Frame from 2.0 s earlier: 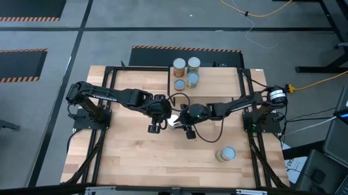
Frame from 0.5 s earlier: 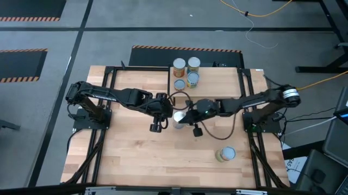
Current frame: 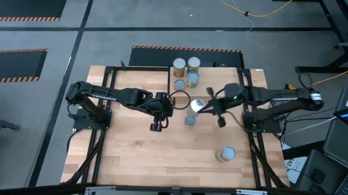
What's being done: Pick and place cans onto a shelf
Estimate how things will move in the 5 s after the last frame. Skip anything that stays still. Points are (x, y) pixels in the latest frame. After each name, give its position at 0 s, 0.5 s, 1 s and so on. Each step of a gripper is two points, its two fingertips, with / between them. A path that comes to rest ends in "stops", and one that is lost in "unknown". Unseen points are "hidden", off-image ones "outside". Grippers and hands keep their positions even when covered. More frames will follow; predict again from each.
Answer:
tall can with blue label and silver lid: (195, 108) (207, 90) (207, 87) (208, 84) (209, 80) (207, 80) stops
robot's left gripper: (169, 114)/(168, 116) (169, 114)/(168, 116) (169, 114)/(169, 116) (169, 114)/(169, 116) (169, 114)/(169, 116) (169, 114)/(169, 116) (169, 114)/(169, 116) (167, 109)/(167, 111) (155, 103)/(155, 104) (155, 99)/(155, 100) (154, 96)/(155, 98)
robot's right gripper: (198, 112)/(198, 112) (209, 96)/(209, 96) (211, 90)/(211, 90) (209, 86)/(209, 86) (209, 84)/(209, 84) (209, 86)/(209, 83) (208, 81)/(208, 78) (208, 80)/(209, 77) (214, 75)/(215, 72) (220, 70)/(221, 66) (216, 76)/(216, 73)

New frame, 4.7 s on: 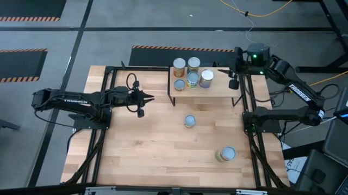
tall can with blue label and silver lid: (206, 79) (206, 79) (206, 79) (206, 79) (205, 78) (206, 76) (208, 67) stops
robot's right gripper: (218, 70)/(219, 66) (214, 77)/(214, 74) (211, 79)/(211, 76) (212, 80)/(212, 76) (209, 81)/(208, 78) (208, 77)/(208, 77) (209, 68)/(209, 67) (208, 67)/(209, 67) (207, 68)/(208, 67) (207, 69)/(208, 67) (209, 67)/(210, 64)

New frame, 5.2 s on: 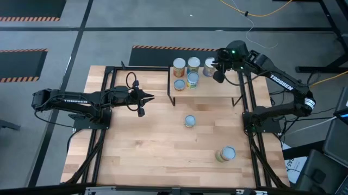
robot's right gripper: (211, 65)/(212, 63) (204, 92)/(203, 90) (202, 109)/(201, 107) (194, 122)/(194, 120) (190, 132)/(190, 129) (190, 130)/(189, 127) (190, 127)/(190, 125) (191, 128)/(191, 125) (191, 127)/(191, 126) (190, 128)/(190, 127) (198, 122)/(198, 122)

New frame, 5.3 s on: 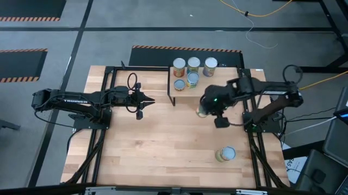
small can with green label: (202, 111) (208, 88) (209, 86) stops
robot's right gripper: (207, 114)/(207, 114) (211, 92)/(211, 92) (213, 91)/(213, 90) (211, 89)/(211, 89) (211, 90)/(211, 88) (209, 88)/(209, 86) (207, 97)/(207, 95) (217, 128)/(217, 126) (226, 141)/(226, 139) (230, 147)/(231, 145) (229, 148)/(229, 146)

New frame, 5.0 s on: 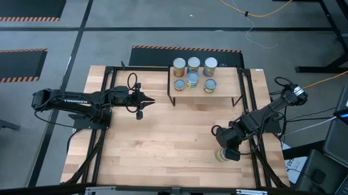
short can with orange label: (227, 154) (227, 154) (227, 154) (227, 154) (227, 154) (227, 154) (227, 154) (227, 154) (222, 141) (207, 126) (209, 124)
robot's right gripper: (229, 148)/(229, 146) (227, 147)/(227, 145) (227, 147)/(227, 145) (226, 147)/(227, 144) (227, 148)/(227, 145) (226, 148)/(226, 146) (226, 150)/(226, 148) (226, 149)/(226, 148) (224, 138)/(224, 138) (206, 119)/(206, 119) (211, 119)/(211, 119)

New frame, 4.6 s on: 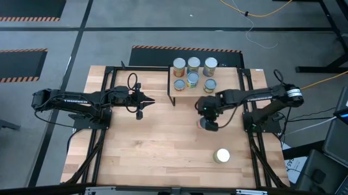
short can with orange label: (203, 123) (211, 125) stops
robot's right gripper: (205, 119)/(205, 118) (212, 119)/(212, 119) (212, 120)/(212, 119) (213, 120)/(213, 118) (216, 135)/(217, 133) (227, 158)/(227, 156) (225, 161)/(226, 158) (224, 165)/(224, 162) stops

